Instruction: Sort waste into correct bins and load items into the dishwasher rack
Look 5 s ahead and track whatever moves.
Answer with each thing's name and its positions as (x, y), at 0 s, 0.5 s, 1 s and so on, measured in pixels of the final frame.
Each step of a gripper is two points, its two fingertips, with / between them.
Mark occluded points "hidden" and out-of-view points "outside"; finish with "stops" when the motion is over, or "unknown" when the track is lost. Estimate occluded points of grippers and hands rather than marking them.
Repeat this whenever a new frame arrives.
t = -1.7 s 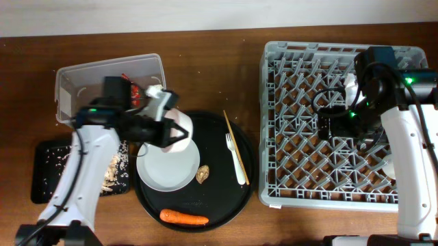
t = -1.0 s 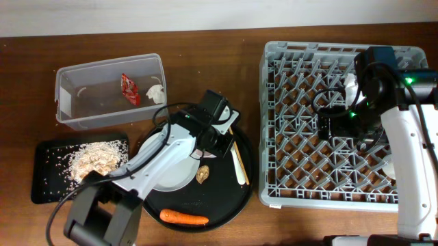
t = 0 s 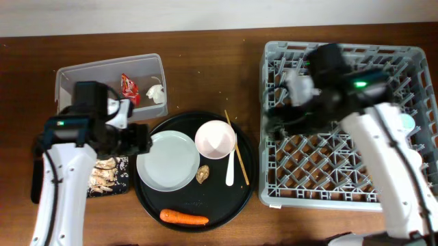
pink bowl: (215, 139) (215, 139) (215, 140) (215, 142) (215, 145) (215, 146) (215, 146) (215, 146) (219, 137) hidden (431, 52)
robot's right gripper: (264, 132)/(297, 126) (218, 144)/(244, 139) (226, 147)/(235, 145) (233, 145)/(234, 145) (233, 145)/(237, 145) (231, 143)/(238, 142) (231, 144)/(238, 143) (235, 145)/(235, 145) (256, 114)/(256, 114) (372, 66)/(372, 66) outside

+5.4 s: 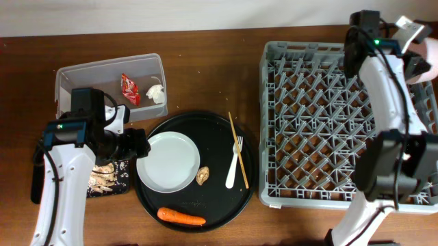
pink bowl: (424, 61) (396, 74) (383, 77) hidden hidden (368, 83) (368, 83) (368, 83) (368, 83) (368, 83) hidden
pale grey plate: (168, 162) (168, 162) (168, 162) (168, 162) (168, 162) (168, 162) (168, 162) (196, 141) (226, 119) (257, 96) (307, 91)
orange carrot: (181, 217) (181, 217) (181, 217) (181, 217) (181, 217) (181, 217) (181, 217) (184, 217) (187, 218) (190, 219) (190, 219)
robot's left gripper: (122, 154)/(149, 148) (121, 152)/(149, 146) (121, 152)/(149, 146) (120, 152)/(150, 146) (120, 154)/(151, 147) (77, 177)/(108, 154) (72, 182)/(101, 155) stops
robot's right gripper: (429, 68)/(429, 68) (403, 79)/(403, 79) (373, 100)/(382, 100) (358, 101)/(372, 103) (281, 110)/(303, 108) (196, 149)/(214, 138) (194, 155)/(204, 150) (195, 157)/(199, 155) (196, 153)/(196, 153) (284, 92)/(284, 92) (395, 78)/(396, 78)

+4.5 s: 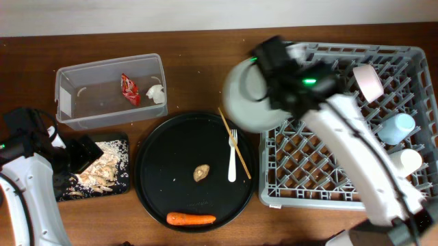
pale grey plate: (259, 95) (311, 90) (335, 87) (318, 86) stops
small brown food scrap: (202, 173) (202, 173) (202, 173) (202, 173) (202, 173) (202, 173) (201, 173) (194, 174) (164, 169) hidden hidden
robot's left gripper: (71, 182)/(100, 155) (71, 182)/(100, 155) (71, 182)/(100, 155) (71, 182)/(100, 155) (76, 179)/(105, 153) (132, 156)/(166, 149) (184, 160)/(213, 170) (195, 172)/(202, 175) (164, 163)/(172, 163) (93, 166)/(100, 161) (88, 176)/(105, 160)
robot's right gripper: (296, 88)/(297, 88) (395, 79)/(396, 79) (363, 91)/(363, 91) (301, 98)/(334, 94) (326, 95)/(372, 101) (310, 114)/(353, 116) (339, 119)/(380, 129) stops

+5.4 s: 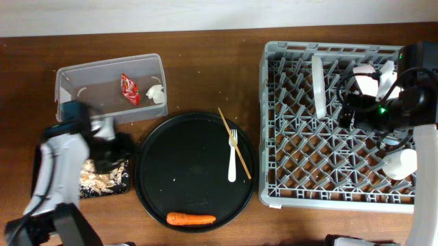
orange carrot: (190, 219) (190, 219) (190, 219) (190, 219) (187, 213) (185, 207) (176, 193) (130, 175) (81, 178) (77, 183) (79, 184)
white plastic fork: (233, 155) (233, 155) (233, 155) (233, 155) (235, 160) (236, 163) stops
wooden chopstick: (235, 143) (235, 143) (235, 143) (235, 143) (238, 148) (241, 152) stops
robot's left gripper: (122, 164)/(141, 153) (186, 165)/(211, 182) (192, 207)/(220, 185) (189, 228)/(204, 200) (184, 223)/(194, 201) (176, 208)/(181, 199) (177, 192)/(184, 186) (117, 170)/(122, 161) (65, 183)/(67, 174) (67, 194)/(70, 176) (77, 157)/(95, 134)
robot's right gripper: (338, 118)/(379, 128) (337, 118)/(378, 127) (337, 119)/(378, 128) (337, 119)/(378, 128) (337, 119)/(378, 128) (337, 119)/(378, 128) (337, 119)/(378, 128) (337, 119)/(378, 128) (337, 119)/(378, 128) (337, 119)/(378, 128) (328, 118)/(367, 125)

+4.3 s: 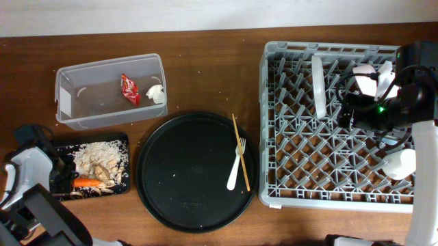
wooden chopstick: (241, 152) (241, 152) (241, 152) (241, 152) (241, 153) (238, 154) (233, 154) (234, 152) (235, 150) (239, 148) (260, 136)
robot's left gripper: (68, 190)/(69, 180) (62, 183)/(69, 162) (111, 174)/(144, 159) (109, 174)/(144, 163) (108, 173)/(144, 162) stops
robot's right gripper: (337, 119)/(378, 128) (337, 119)/(378, 128) (280, 126)/(315, 120) (214, 150)/(246, 141) (221, 165)/(252, 161) (230, 169)/(239, 168) (228, 168)/(237, 167) (229, 160)/(240, 159) (227, 152)/(238, 151) (231, 145)/(236, 145) (236, 138)/(237, 138)

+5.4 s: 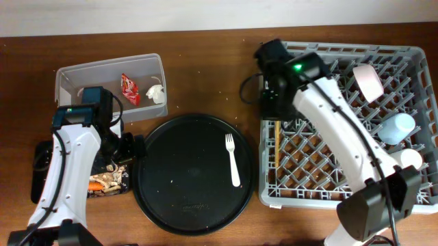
white plastic fork: (233, 160) (233, 160) (233, 160) (233, 160) (233, 160) (234, 160) (237, 161) (243, 159) (265, 143) (278, 150) (276, 163)
wooden chopstick: (277, 126) (278, 146) (278, 153) stops
robot's left gripper: (108, 170)/(144, 159) (108, 170)/(144, 159) (108, 170)/(143, 159) (108, 170)/(143, 159) (108, 169)/(144, 158) (108, 169)/(144, 158) (108, 169)/(144, 158) (108, 169)/(144, 158) (108, 169)/(144, 158) (108, 169)/(144, 158) (115, 163)/(150, 155)
robot's right gripper: (276, 116)/(277, 116) (280, 141)/(281, 141) (272, 141)/(284, 142) (241, 131)/(256, 129) (228, 156)/(242, 152) (229, 163)/(243, 159) (236, 162)/(239, 161) (238, 159)/(238, 159) (272, 137)/(273, 137) (275, 145)/(282, 145) (268, 134)/(295, 134)

